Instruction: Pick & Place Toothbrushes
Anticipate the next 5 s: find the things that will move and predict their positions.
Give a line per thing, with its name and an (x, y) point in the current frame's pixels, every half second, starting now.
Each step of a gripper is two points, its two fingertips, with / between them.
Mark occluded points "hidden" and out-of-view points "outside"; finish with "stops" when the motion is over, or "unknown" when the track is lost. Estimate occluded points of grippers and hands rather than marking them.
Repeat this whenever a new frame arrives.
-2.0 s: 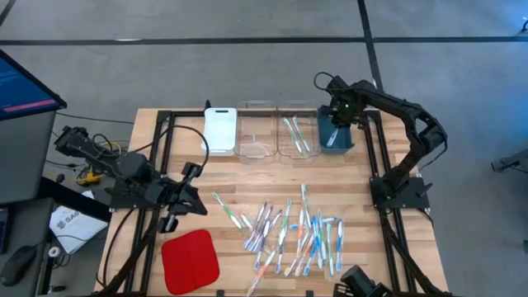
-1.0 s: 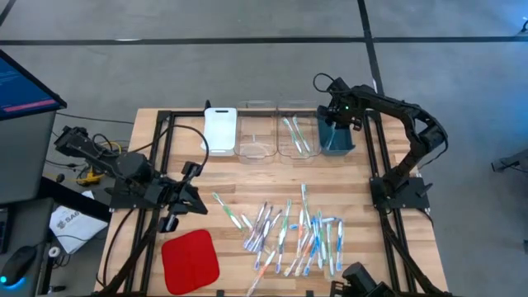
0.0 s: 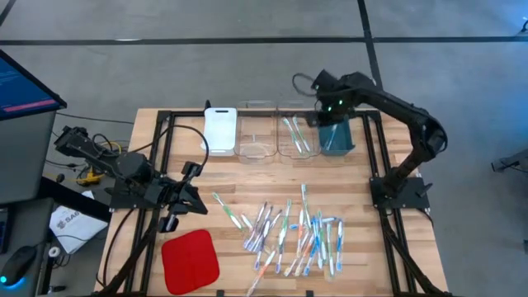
blue toothbrush: (339, 245) (339, 245) (339, 245) hidden hidden (339, 245) hidden (337, 243) (342, 236) (348, 207) (347, 156)
robot's right gripper: (318, 128)/(324, 126) (318, 177)/(323, 173) (332, 226)/(339, 223) (341, 250)/(349, 247) (337, 250)/(353, 246) (336, 249)/(352, 245) (335, 250)/(349, 246) (336, 247)/(337, 246) (346, 242)/(346, 242) (361, 216)/(361, 216) (356, 159)/(356, 159)

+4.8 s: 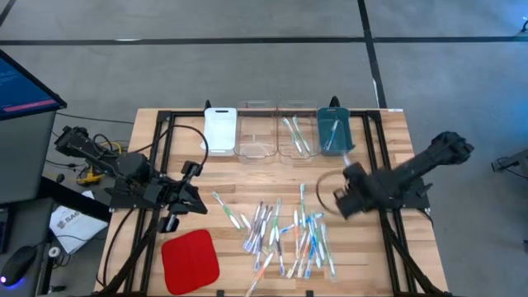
blue toothbrush: (350, 176) (343, 126) (339, 129) (336, 132) (333, 134) stops
robot's left gripper: (206, 213)/(206, 213) (207, 213)/(207, 214) (208, 214)/(208, 215) (208, 214)/(208, 215) (208, 214)/(208, 215) (208, 214)/(208, 215) (209, 215)/(208, 215) (215, 214)/(215, 215) (254, 215)/(254, 216) (261, 224)/(261, 224) (261, 224)/(261, 224)
robot's right gripper: (355, 182)/(355, 182) (349, 134)/(349, 134) (340, 127)/(340, 127) (333, 132)/(333, 132) (331, 132)/(334, 130) (325, 127)/(334, 120) (301, 124)/(310, 116) (277, 159)/(285, 148) (294, 181)/(302, 170) (297, 167)/(307, 157) (295, 167)/(305, 156)

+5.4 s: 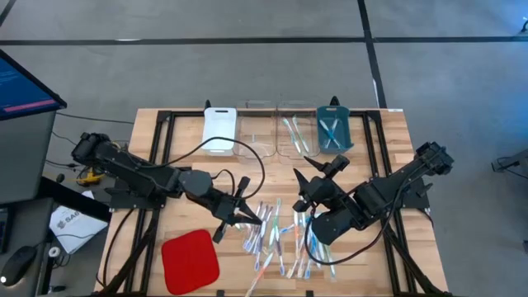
robot's left gripper: (261, 224)/(261, 224) (261, 224)/(261, 224) (261, 224)/(261, 224) (262, 221)/(262, 221) (246, 220)/(246, 221) (241, 229)/(240, 230) (239, 228)/(238, 228) (250, 223)/(250, 224) (254, 230)/(254, 230) (258, 233)/(258, 233) (249, 238)/(249, 238)
robot's right gripper: (295, 168)/(304, 157) (295, 168)/(304, 157) (295, 168)/(304, 157) (294, 166)/(303, 155) (292, 171)/(300, 160) (292, 171)/(300, 160) (292, 172)/(300, 161) (291, 172)/(299, 161) (291, 172)/(299, 160) (290, 171)/(299, 159) (276, 194)/(278, 183)

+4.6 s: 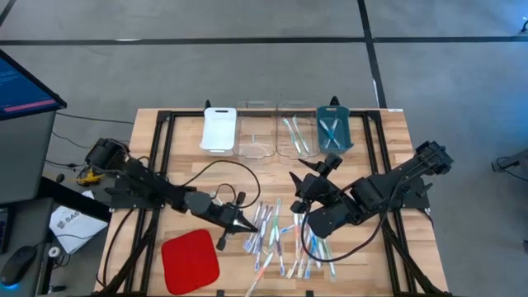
robot's left gripper: (258, 232)/(257, 233) (246, 238)/(246, 239) (231, 245)/(230, 246) (225, 254)/(224, 255) (224, 253)/(224, 254) (225, 252)/(224, 252) stops
robot's right gripper: (290, 171)/(299, 159) (273, 196)/(274, 187) (266, 237)/(263, 228) (267, 261)/(262, 253) (267, 233)/(262, 227) (263, 240)/(256, 233) (263, 246)/(255, 238) (263, 241)/(257, 234) (261, 237)/(257, 232) (260, 234)/(257, 230) (259, 231)/(256, 227)

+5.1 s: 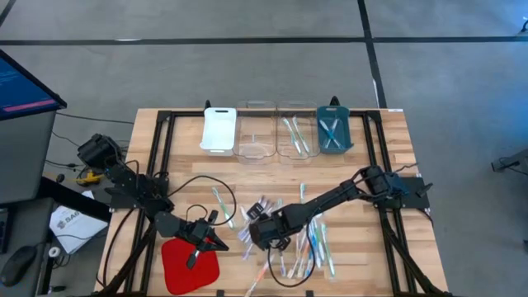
purple toothbrush: (257, 238) (257, 237) (256, 230) (258, 229) (256, 231) (249, 236) (245, 225) (230, 224) (221, 223) (221, 227) (219, 221)
robot's left gripper: (228, 251)/(228, 251) (228, 251)/(228, 251) (230, 247)/(230, 247) (232, 244)/(232, 245) (235, 237)/(235, 238) (236, 229)/(236, 230) (228, 211)/(228, 211) (220, 205)/(220, 205) (211, 217)/(210, 217) (220, 214)/(215, 217) (223, 218)/(215, 221)
robot's right gripper: (261, 229)/(258, 226) (262, 227)/(261, 227) (262, 222)/(262, 221) (265, 220)/(264, 220) (256, 220)/(256, 219) (254, 227)/(254, 227) (255, 214)/(255, 214) (243, 213)/(243, 213) (231, 210)/(231, 210) stops

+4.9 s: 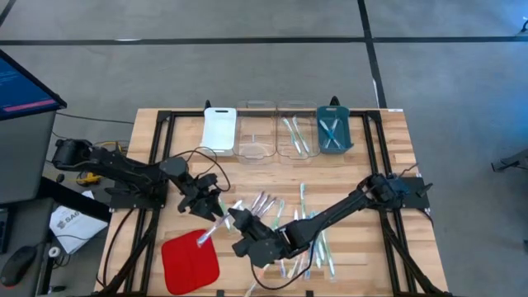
purple toothbrush: (219, 223) (218, 216) (218, 213) (221, 213) (222, 211) (224, 208) (229, 162) (215, 117) (217, 120) (219, 122) (220, 123)
robot's left gripper: (223, 218)/(215, 221) (224, 217)/(216, 220) (222, 217)/(218, 219) (222, 220)/(221, 220) (225, 217)/(224, 218) (227, 211)/(227, 212) (232, 165)/(232, 165) (216, 124)/(216, 124) (224, 130)/(224, 130) (218, 128)/(219, 128) (217, 128)/(218, 128)
robot's right gripper: (230, 210)/(230, 210) (228, 200)/(228, 200) (229, 201)/(229, 201) (228, 202)/(227, 200) (232, 206)/(231, 203) (236, 211)/(235, 208) (251, 234)/(249, 228) (264, 216)/(263, 209) (273, 203)/(273, 196) stops

